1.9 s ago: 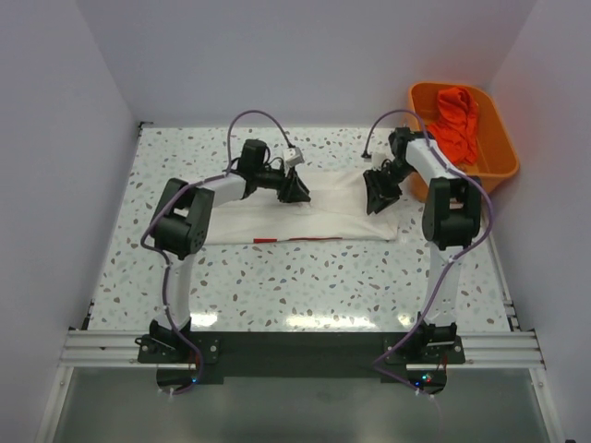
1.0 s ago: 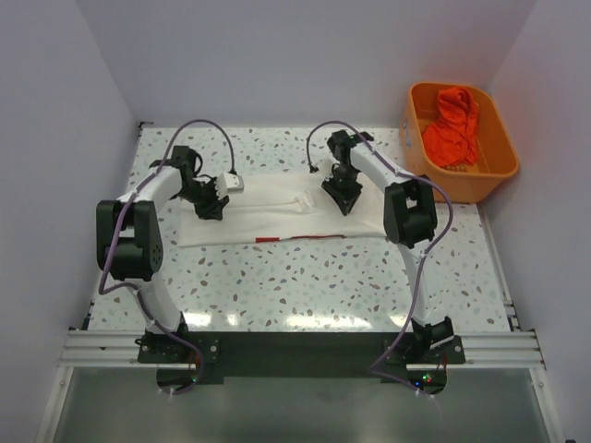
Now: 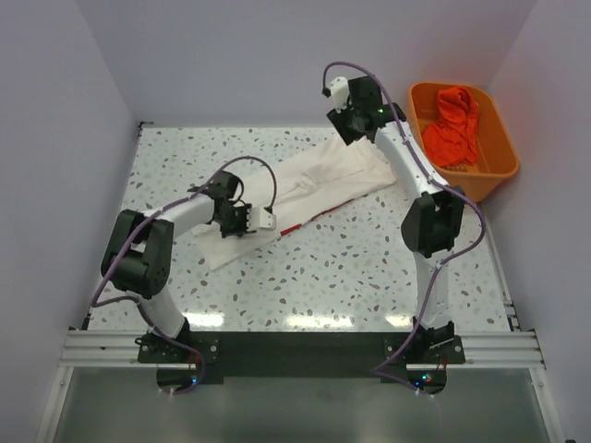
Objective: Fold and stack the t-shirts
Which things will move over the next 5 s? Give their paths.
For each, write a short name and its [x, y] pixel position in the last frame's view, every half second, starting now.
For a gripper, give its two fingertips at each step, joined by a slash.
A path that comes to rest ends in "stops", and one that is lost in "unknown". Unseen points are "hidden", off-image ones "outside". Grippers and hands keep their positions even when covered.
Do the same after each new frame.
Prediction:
white t-shirt with red Coca-Cola print: [294, 197] [295, 226] [295, 226] [288, 224] [281, 218] [280, 217] [288, 216] [291, 216] stops
robot's left gripper: [243, 232]/[242, 237] [311, 239]/[310, 247] [283, 183]/[287, 187] [249, 207]/[254, 210] [247, 206]/[252, 210] [284, 236]/[286, 243] [319, 247]/[320, 253] [289, 199]/[294, 208] [267, 210]/[272, 213] [264, 196]/[270, 199] [252, 154]/[264, 185]
robot's right gripper: [345, 137]/[356, 128] [377, 175]/[385, 171] [367, 184]/[371, 183] [342, 170]/[345, 167] [314, 146]/[322, 136] [328, 120]/[342, 110] [344, 149]/[358, 143] [338, 178]/[346, 175] [324, 196]/[326, 195] [324, 182]/[328, 180] [316, 149]/[333, 123]

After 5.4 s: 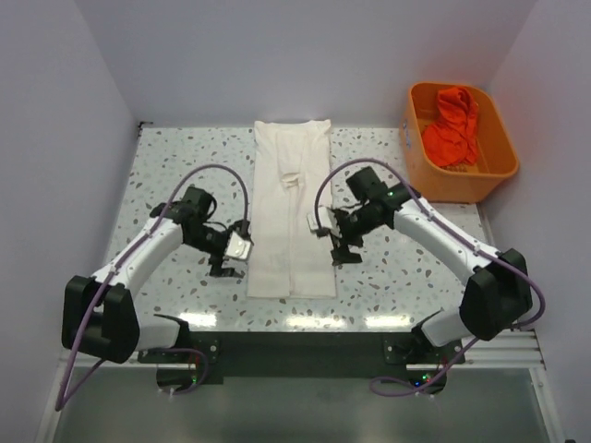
white t-shirt with red Coca-Cola print: [292, 209] [292, 209] [292, 209] [292, 209] [292, 200] [293, 187] [292, 179] [292, 175] stops
robot's left gripper: [254, 246]/[244, 276] [255, 285]/[244, 304] [257, 288]/[249, 301] [256, 295]/[253, 298] [262, 275]/[262, 275] [264, 219]/[264, 219] [267, 183]/[267, 183] [267, 172]/[267, 172] [265, 168]/[264, 173] [242, 157]/[245, 174] [261, 213]/[260, 228]
robot's right gripper: [332, 264]/[323, 236] [340, 302]/[330, 288] [336, 299]/[329, 289] [331, 293]/[331, 293] [326, 279]/[326, 279] [324, 221]/[324, 221] [321, 186]/[321, 186] [323, 180]/[323, 180] [323, 179]/[322, 174] [342, 177]/[343, 159] [322, 226]/[321, 218]

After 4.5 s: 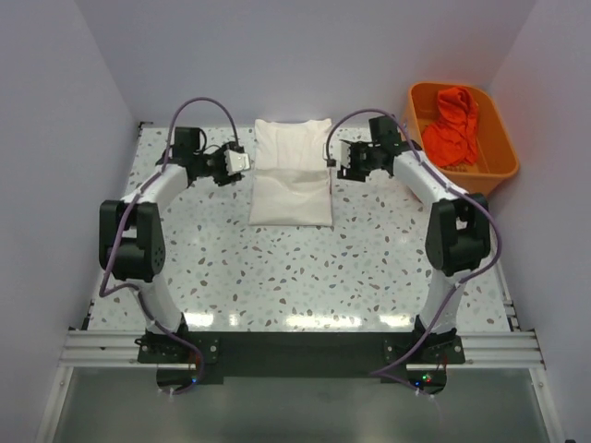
white t-shirt with red Coca-Cola print: [292, 174] [292, 174] [292, 174] [293, 165] [296, 173] [304, 251] [306, 264] [307, 256] [308, 249] [308, 243] [309, 236]
robot's left gripper: [243, 160]/[246, 177] [261, 214]/[260, 228] [258, 221]/[258, 226] [259, 203]/[259, 203] [260, 201]/[260, 201] [259, 246]/[259, 246] [263, 230]/[263, 230] [271, 215]/[271, 215] [274, 214]/[274, 214] [274, 202]/[274, 202] [277, 201]/[277, 201]
robot's right gripper: [341, 177]/[342, 160] [324, 229]/[322, 221] [323, 224]/[322, 222] [323, 200]/[323, 200] [332, 189]/[332, 189] [348, 237]/[348, 237] [346, 230]/[346, 230] [347, 222]/[347, 222] [344, 221]/[344, 221] [347, 209]/[347, 209] [347, 210]/[347, 210]

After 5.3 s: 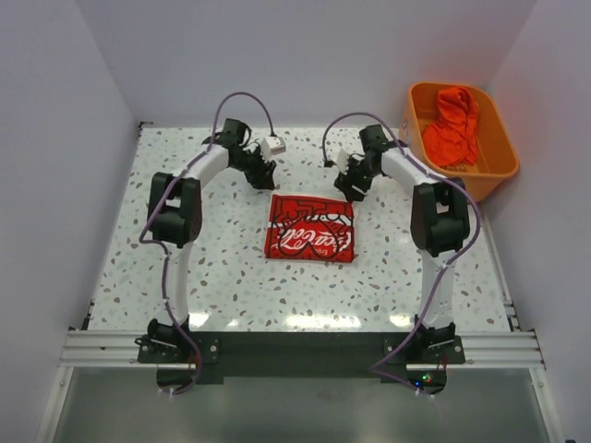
white t-shirt with red Coca-Cola print: [311, 227] [311, 227] [311, 230] [311, 233] [311, 233] [358, 249] [383, 258] [383, 258] [384, 258] [402, 261] [421, 263]
robot's left gripper: [271, 179]/[275, 187] [281, 195]/[292, 202] [283, 246]/[291, 238] [262, 220]/[276, 223] [224, 182]/[249, 188] [214, 166]/[240, 176] [215, 149]/[242, 160] [216, 149]/[242, 161] [214, 148]/[240, 161] [209, 146]/[236, 160] [209, 140]/[236, 154]
robot's right gripper: [347, 200]/[352, 184] [319, 199]/[334, 191] [318, 247]/[332, 255] [330, 228]/[350, 224] [295, 239]/[317, 222] [346, 255]/[364, 236] [407, 280]/[425, 259] [391, 246]/[413, 226] [368, 268]/[390, 250] [380, 268]/[403, 252] [407, 274]/[432, 261]

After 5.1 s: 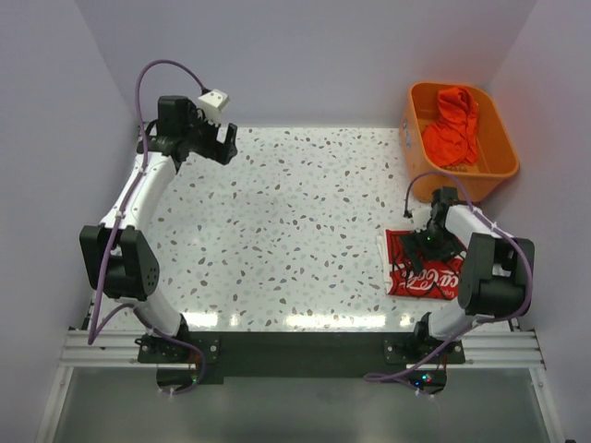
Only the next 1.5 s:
white t-shirt with red Coca-Cola print: [427, 264] [448, 261] stops
robot's left gripper: [209, 138]/[236, 151] [210, 135]/[237, 148] [210, 131]/[237, 143] [205, 122]/[233, 131]
robot's right gripper: [417, 273]/[443, 262] [439, 270]/[465, 259] [448, 256]/[475, 243] [404, 205]/[431, 189]

